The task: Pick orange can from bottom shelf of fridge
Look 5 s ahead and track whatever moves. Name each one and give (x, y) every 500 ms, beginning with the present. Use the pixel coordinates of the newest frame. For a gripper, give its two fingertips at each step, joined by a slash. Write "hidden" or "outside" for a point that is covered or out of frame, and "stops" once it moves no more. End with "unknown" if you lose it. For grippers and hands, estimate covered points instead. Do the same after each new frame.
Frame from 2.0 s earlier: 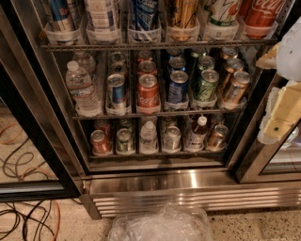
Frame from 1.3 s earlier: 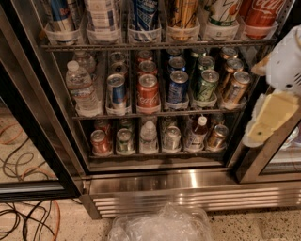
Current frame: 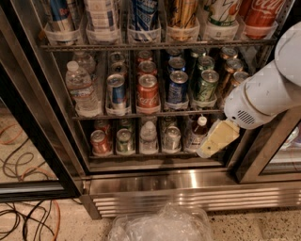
gripper: (200, 154)/(222, 106) (188, 160)/(206, 127) (175, 166)/(190, 148) (167, 169)/(180, 162) (168, 169)/(180, 164) (177, 172)/(186, 169) (181, 167)/(189, 166) (190, 163)/(203, 162) (198, 162)/(215, 161) (201, 161)/(222, 161) (201, 159)/(227, 160)

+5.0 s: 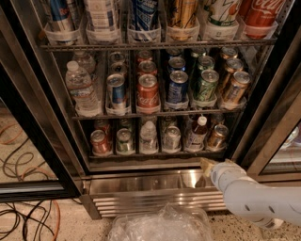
gripper: (201, 159)/(227, 160) (197, 157)/(227, 158) (196, 156)/(227, 158) (197, 156)/(226, 157) (198, 154)/(225, 156) (199, 152)/(225, 154) (200, 152)/(227, 153) (201, 148)/(227, 149) (202, 145)/(229, 147) (204, 143)/(230, 144) (205, 140)/(232, 142)

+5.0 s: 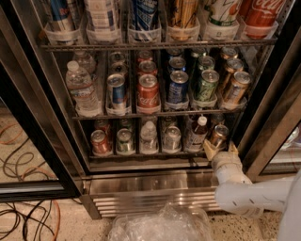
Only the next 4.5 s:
orange can: (218, 136) (218, 136) (218, 136) (218, 136) (219, 136) (221, 135) (224, 132) (225, 132) (223, 135) (222, 138)
gripper: (205, 140)/(232, 142) (206, 137)/(230, 139) (207, 135)/(230, 136) (207, 133)/(229, 135) (209, 133)/(230, 134) (210, 132)/(232, 133) (213, 129)/(235, 131) (213, 129)/(235, 131) (211, 133)/(234, 134) (208, 137)/(232, 137)

